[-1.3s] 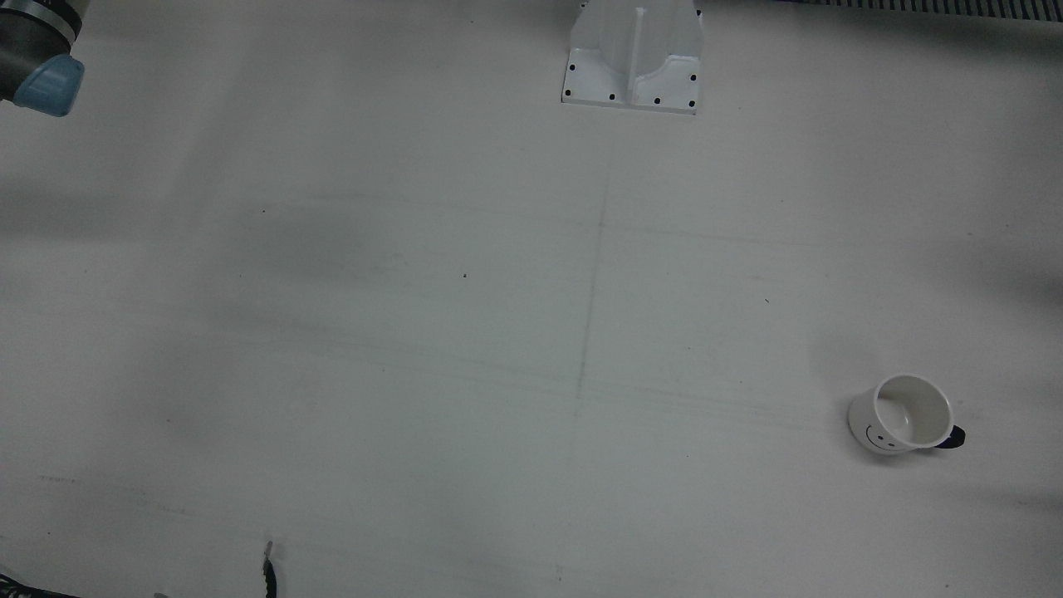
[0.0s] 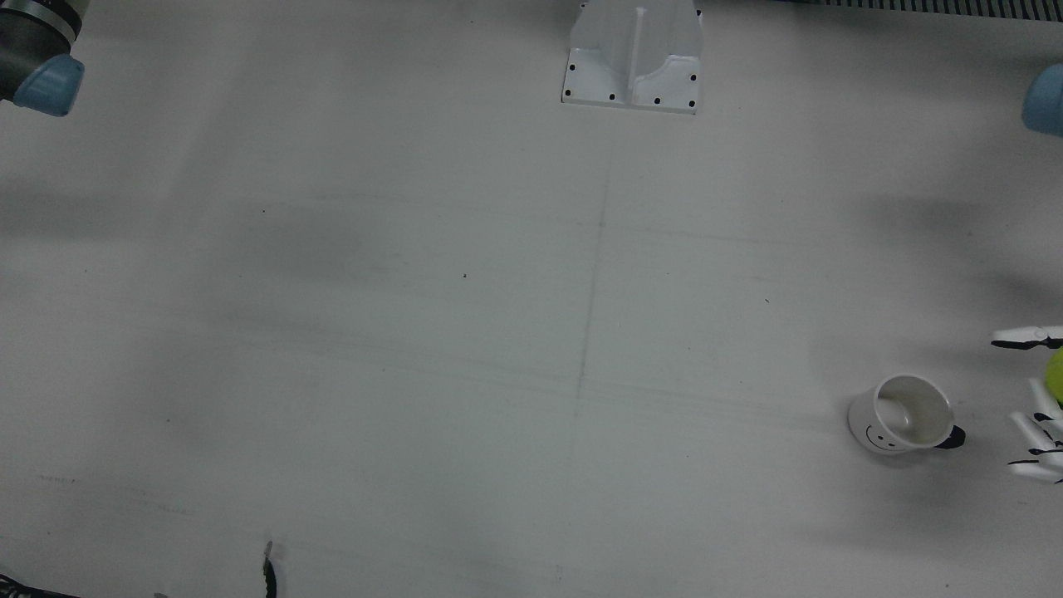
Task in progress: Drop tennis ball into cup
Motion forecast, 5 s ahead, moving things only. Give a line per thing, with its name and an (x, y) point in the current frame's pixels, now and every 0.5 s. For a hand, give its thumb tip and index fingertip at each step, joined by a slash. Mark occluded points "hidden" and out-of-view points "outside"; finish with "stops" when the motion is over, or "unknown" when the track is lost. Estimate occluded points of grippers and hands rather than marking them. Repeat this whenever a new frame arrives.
yellow tennis ball: (1061, 377) (1038, 385) (1012, 392) (982, 391) (960, 390) (965, 389) (949, 392) (925, 397) (910, 400) stops
five-fingered robot hand: (993, 339)/(1008, 465) (958, 346)/(970, 469) (925, 352)/(933, 473) (904, 350)/(910, 472) (888, 347)/(894, 472) (895, 339)/(903, 483) (905, 337)/(921, 490) (915, 336)/(941, 496) (922, 336)/(953, 500) outside outside

